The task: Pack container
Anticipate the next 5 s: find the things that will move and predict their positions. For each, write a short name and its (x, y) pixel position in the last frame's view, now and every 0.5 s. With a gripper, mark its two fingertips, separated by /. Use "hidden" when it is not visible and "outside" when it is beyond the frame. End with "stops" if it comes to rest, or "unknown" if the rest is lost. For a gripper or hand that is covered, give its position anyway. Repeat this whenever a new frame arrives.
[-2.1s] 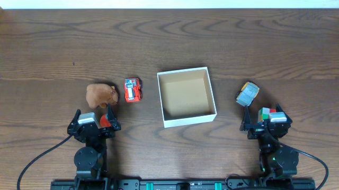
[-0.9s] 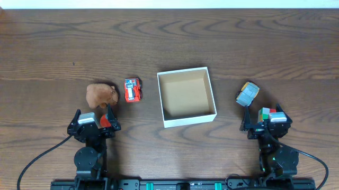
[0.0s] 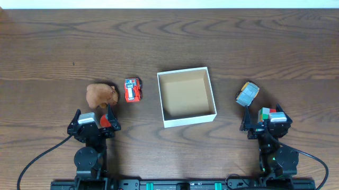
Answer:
robot's right gripper: (246, 106)/(276, 105) (246, 106)/(275, 105) (243, 105)/(269, 106) (246, 84)/(275, 87) (248, 74)/(275, 84) (242, 74)/(265, 88) (240, 79)/(262, 93) (239, 83)/(260, 97) (238, 85)/(258, 99) (238, 86)/(255, 98) (241, 87)/(252, 95)

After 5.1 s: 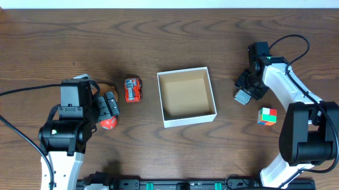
grey and yellow toy truck: (246, 92) (246, 90) (229, 65) (197, 78) (199, 85) (201, 89) stops
robot's right gripper: (241, 87)/(251, 95) (241, 86)/(251, 92) (223, 64)/(237, 65) (191, 80)/(204, 77) (191, 87)/(204, 87) (197, 86)/(209, 89) (198, 85)/(210, 88) (197, 86)/(209, 87) (197, 85)/(210, 86) (197, 87)/(209, 88) (196, 89)/(210, 89)

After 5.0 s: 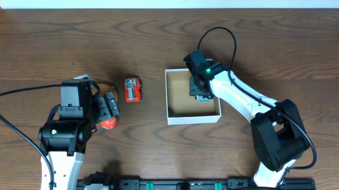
red toy fire truck: (133, 90) (133, 90) (133, 90) (133, 90) (133, 90) (133, 90) (133, 90) (133, 90) (133, 90) (135, 88) (137, 83)
robot's left gripper: (82, 108)/(111, 100) (82, 108)/(111, 100) (82, 108)/(111, 100) (82, 109)/(111, 100) (82, 109)/(111, 101) (82, 107)/(111, 99) (97, 80)/(124, 74) (119, 84)/(143, 81) (122, 90)/(146, 88) (127, 90)/(140, 89) (128, 90)/(139, 89)
robot's right gripper: (196, 89)/(210, 89) (193, 87)/(212, 88) (193, 76)/(213, 76) (198, 74)/(198, 74) (193, 80)/(193, 80) (212, 57)/(241, 60) (257, 62)/(285, 73) (257, 64)/(286, 74) (257, 66)/(286, 76) stops

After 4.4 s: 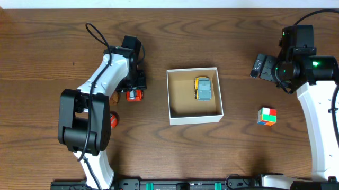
red toy fire truck: (135, 89) (137, 84) (139, 79) (156, 81) (183, 88) (185, 89) (184, 87) (183, 89) stops
robot's left gripper: (127, 90)/(141, 88) (128, 90)/(139, 89) (129, 85)/(139, 84) (153, 72)/(165, 74) (178, 86)/(190, 87) (179, 88)/(189, 89) (179, 86)/(190, 86) (174, 87)/(194, 89) (171, 86)/(195, 90) (165, 76)/(192, 81) (81, 82)/(111, 73)
robot's right gripper: (257, 68)/(285, 77) (257, 68)/(285, 77) (257, 68)/(285, 77) (256, 69)/(285, 79) (256, 70)/(285, 80) (256, 71)/(286, 80) (256, 71)/(286, 80) (256, 72)/(286, 81) (256, 72)/(286, 81) (256, 72)/(286, 81) (256, 86)/(284, 98)

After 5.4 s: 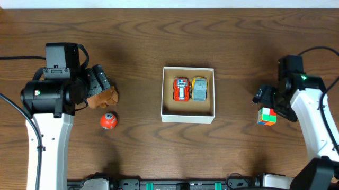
robot's left gripper: (71, 90)/(100, 78) (71, 90)/(101, 78) (71, 90)/(101, 78) (71, 90)/(101, 78) (71, 90)/(101, 78) (75, 99)/(104, 87) (93, 123)/(118, 113) (99, 124)/(123, 114) (101, 123)/(122, 115) (109, 121)/(115, 118) (113, 100)/(119, 99)
robot's right gripper: (259, 100)/(284, 114) (256, 111)/(280, 120) (257, 110)/(275, 117) (260, 110)/(272, 115) (260, 110)/(272, 115) (260, 110)/(272, 114) (260, 110)/(272, 114) (257, 108)/(276, 116) stops

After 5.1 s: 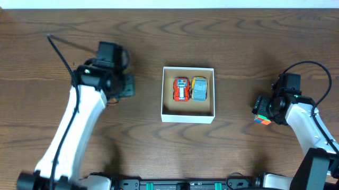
white cardboard box: (188, 95) (188, 95) (188, 95) (184, 96) (183, 96) (183, 96) (183, 95) (182, 95) (180, 92) (179, 91) (180, 100)
grey and yellow toy truck: (199, 89) (199, 89) (199, 89) (195, 89) (195, 89) (195, 89) (195, 89) (195, 89) (195, 87) (194, 87) (193, 93)
robot's left gripper: (120, 89)/(126, 88) (163, 81)/(168, 83) (166, 82)/(171, 84) (163, 84)/(177, 89) (162, 83)/(178, 89) (160, 96)/(161, 96) (167, 101)/(167, 101) (168, 104)/(169, 104) (167, 99)/(167, 99) (165, 101)/(166, 101) (181, 115)/(181, 116)

